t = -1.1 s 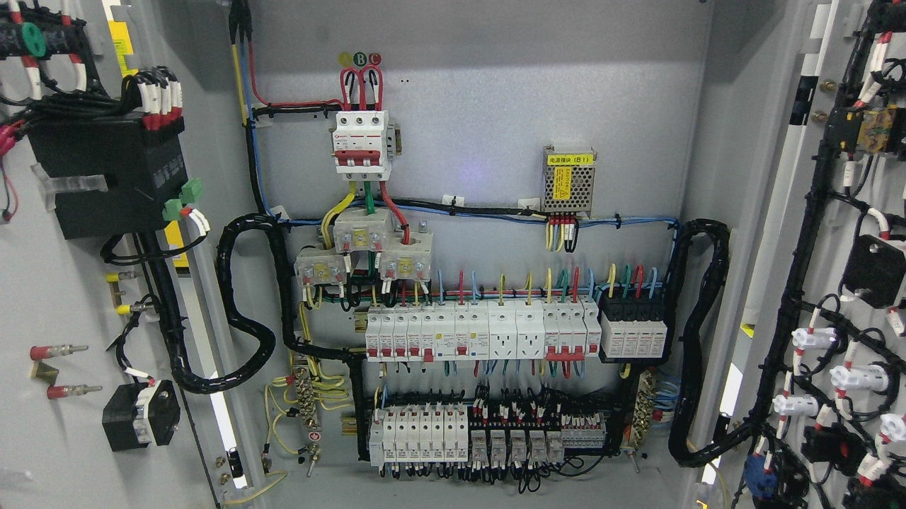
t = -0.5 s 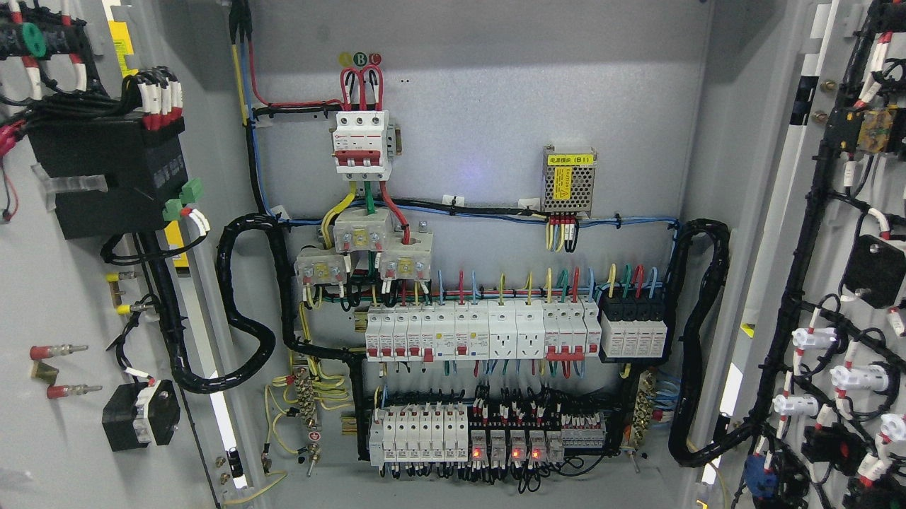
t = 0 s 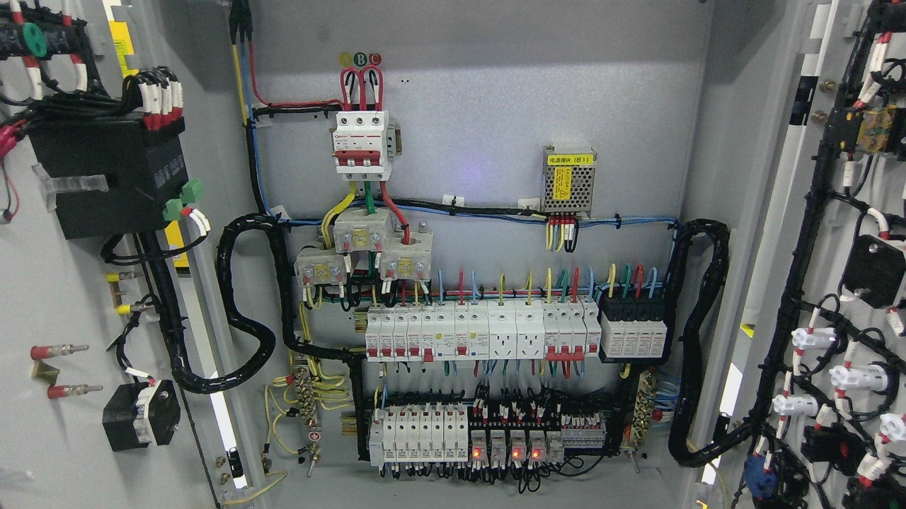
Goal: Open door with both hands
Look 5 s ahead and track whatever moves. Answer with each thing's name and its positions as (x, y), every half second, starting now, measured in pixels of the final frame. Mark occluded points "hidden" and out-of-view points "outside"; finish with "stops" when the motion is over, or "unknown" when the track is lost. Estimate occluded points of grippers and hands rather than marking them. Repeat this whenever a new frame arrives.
grey cabinet door with black meter: (85, 279) (85, 279) (83, 281) (80, 283) (79, 287) (77, 289) stops

